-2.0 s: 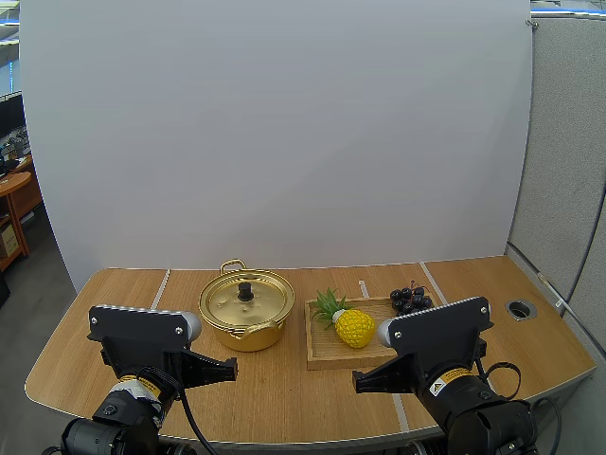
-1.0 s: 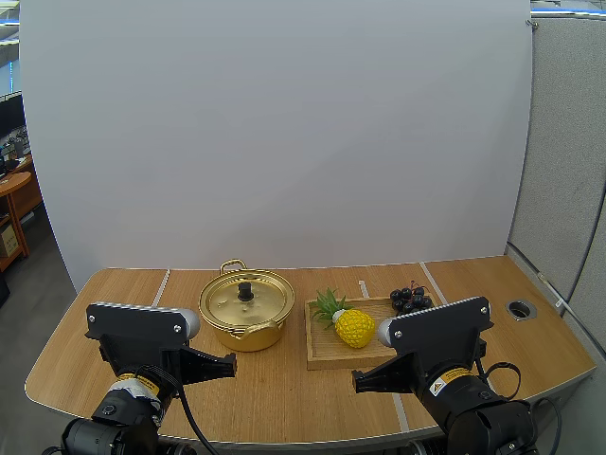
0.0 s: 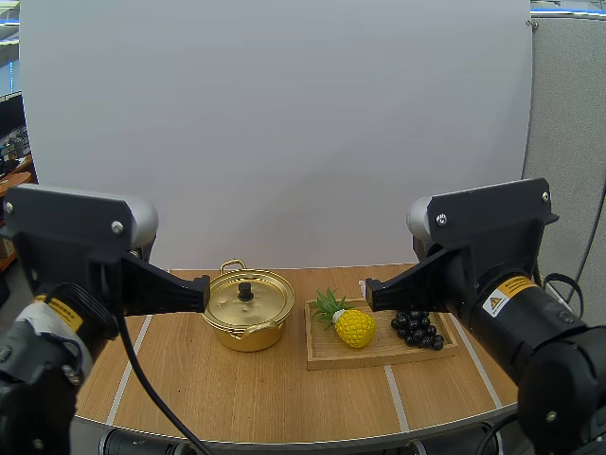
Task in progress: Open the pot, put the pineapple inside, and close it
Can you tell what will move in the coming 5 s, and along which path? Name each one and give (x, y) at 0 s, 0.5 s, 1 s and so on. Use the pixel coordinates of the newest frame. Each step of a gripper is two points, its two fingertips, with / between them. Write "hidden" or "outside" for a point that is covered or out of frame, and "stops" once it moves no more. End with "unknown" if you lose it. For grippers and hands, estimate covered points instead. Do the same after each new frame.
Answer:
gold pot lid: (246, 299) (246, 299) (246, 299) (246, 299) (246, 299) (246, 299) (246, 299) (246, 299) (246, 299) (246, 279) (245, 230)
robot's left gripper: (152, 221)/(152, 221) (147, 224)/(147, 224) (180, 224)/(180, 224) (161, 229)/(214, 235) (182, 226)/(229, 247) (217, 244)/(251, 263) (228, 262)/(258, 278) (237, 270)/(266, 286) (237, 275)/(266, 290) (246, 282)/(257, 287) (244, 212)/(256, 218)
robot's right gripper: (422, 237)/(422, 237) (419, 256)/(419, 256) (397, 257)/(397, 257) (371, 260)/(414, 251) (367, 251)/(418, 242) (367, 265)/(417, 255) stops

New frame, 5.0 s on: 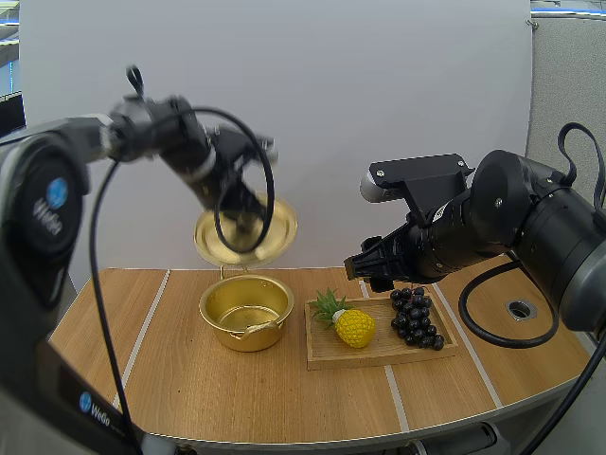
gold pot lid: (245, 230) (220, 47) hidden hidden hidden hidden hidden hidden hidden hidden hidden
yellow toy pineapple: (347, 321) (347, 321) (347, 321) (347, 321) (347, 321) (347, 321) (347, 321) (347, 321) (347, 319) (333, 293) (285, 257)
robot's left gripper: (244, 212)/(256, 218) (209, 12)/(227, 18) outside outside stops
robot's right gripper: (366, 269)/(417, 258) (366, 269)/(417, 258) (368, 292)/(411, 267) (361, 310)/(392, 283) (351, 301)/(379, 278) (346, 314)/(372, 293) (341, 321)/(366, 300) (340, 332)/(364, 314) (341, 337)/(363, 321) (337, 310)/(360, 292) (278, 267)/(301, 246)

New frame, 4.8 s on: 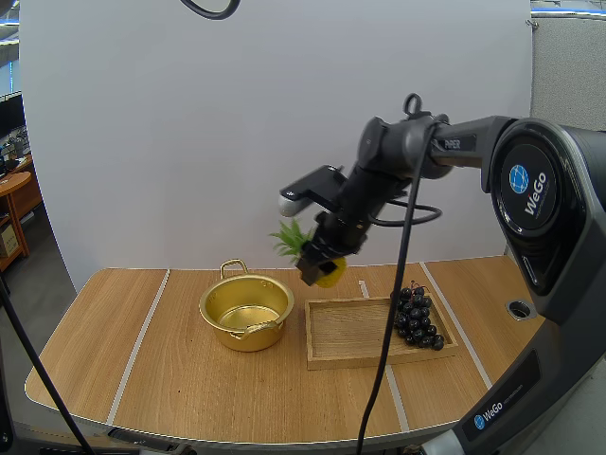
yellow toy pineapple: (312, 258) (244, 257) (247, 273) (251, 290) (254, 306) (251, 315) stops
robot's right gripper: (306, 277)/(329, 256) (242, 277)/(264, 254) (241, 303)/(262, 282) (245, 320)/(265, 300) (249, 328)/(268, 307) (243, 314)/(267, 292) (240, 259)/(268, 233) (267, 246)/(300, 211) (328, 291)/(336, 282) (355, 315)/(355, 315) (362, 299)/(362, 299)

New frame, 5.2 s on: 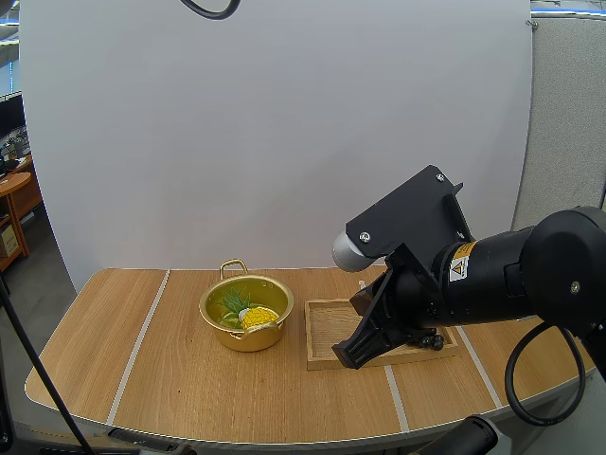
gold pot lid: hidden (190, 16) (220, 105) (236, 220) (239, 264) (242, 287) (244, 296) stops
robot's left gripper: outside outside (221, 79)/(237, 85) (235, 202)/(248, 208) (237, 238)/(249, 246) (242, 268)/(253, 274) (243, 276)/(253, 282) (244, 280)/(255, 287) (237, 277)/(266, 293) (238, 216)/(269, 232) (220, 135)/(260, 161)

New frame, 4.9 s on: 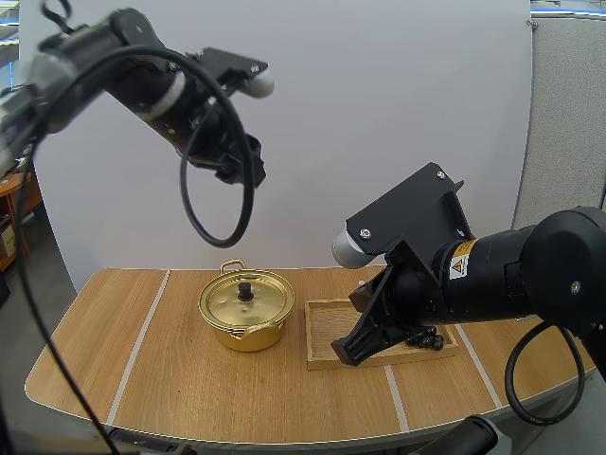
robot's left gripper: (224, 147)/(262, 171) (188, 87)/(240, 120) (163, 138)/(166, 140) (171, 230)/(171, 230) (182, 253)/(182, 253) (162, 181)/(162, 181) (158, 192)/(158, 192) (185, 274)/(185, 274) (195, 311)/(195, 311) (196, 324)/(196, 324) (196, 326)/(196, 326)
robot's right gripper: (361, 295)/(361, 295) (360, 295)/(360, 295) (367, 289)/(367, 289) (376, 281)/(376, 281) (392, 259)/(392, 259) (410, 206)/(410, 206) (399, 223)/(399, 223) (396, 302)/(396, 302) (401, 329)/(401, 329) (399, 338)/(399, 338) (399, 338)/(399, 338)

